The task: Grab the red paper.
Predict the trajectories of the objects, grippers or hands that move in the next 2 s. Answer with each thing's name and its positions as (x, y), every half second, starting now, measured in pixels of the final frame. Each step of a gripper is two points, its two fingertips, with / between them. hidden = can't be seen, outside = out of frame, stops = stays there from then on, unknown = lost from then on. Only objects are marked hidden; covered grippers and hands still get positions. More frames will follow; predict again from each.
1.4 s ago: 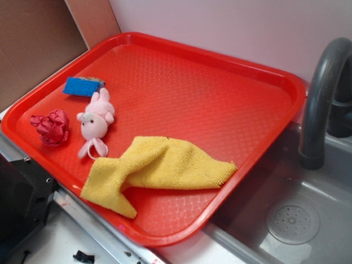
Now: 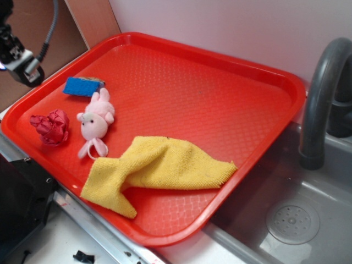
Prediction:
robot's right gripper: (12, 62)/(38, 73) (28, 91)/(53, 104) (39, 115)/(62, 129) (52, 127)/(73, 142) (54, 127)/(72, 140)

